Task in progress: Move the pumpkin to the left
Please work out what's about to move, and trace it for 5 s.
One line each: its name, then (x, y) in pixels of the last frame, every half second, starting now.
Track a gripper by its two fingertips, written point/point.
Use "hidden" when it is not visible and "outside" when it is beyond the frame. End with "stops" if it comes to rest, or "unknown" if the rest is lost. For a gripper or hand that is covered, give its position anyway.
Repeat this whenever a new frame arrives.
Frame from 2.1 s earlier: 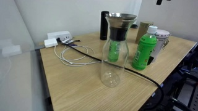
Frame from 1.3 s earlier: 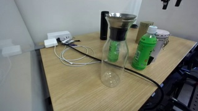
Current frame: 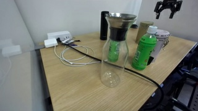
gripper: (170, 19)/(158, 19) (169, 17)/(156, 17) (161, 27)/(149, 25) (159, 31)/(148, 29) (157, 31)/(146, 30) (157, 32)/(146, 31) (158, 33)/(147, 31) (157, 34)/(147, 32) (154, 33)/(150, 33) stops

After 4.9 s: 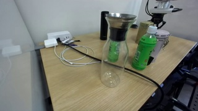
small yellow pumpkin: hidden hidden hidden hidden hidden (157, 28) (156, 17) (142, 10) (128, 16) (126, 31) (128, 39)
gripper: (155, 33)/(151, 33) (158, 33)/(154, 32) (157, 33)/(155, 33) (157, 33)/(155, 33) (157, 32)/(155, 32) (160, 24)/(157, 24) (160, 12)/(158, 12) (147, 5)/(145, 4) (130, 11)/(128, 11) (127, 26)/(125, 25) (131, 34)/(129, 34)

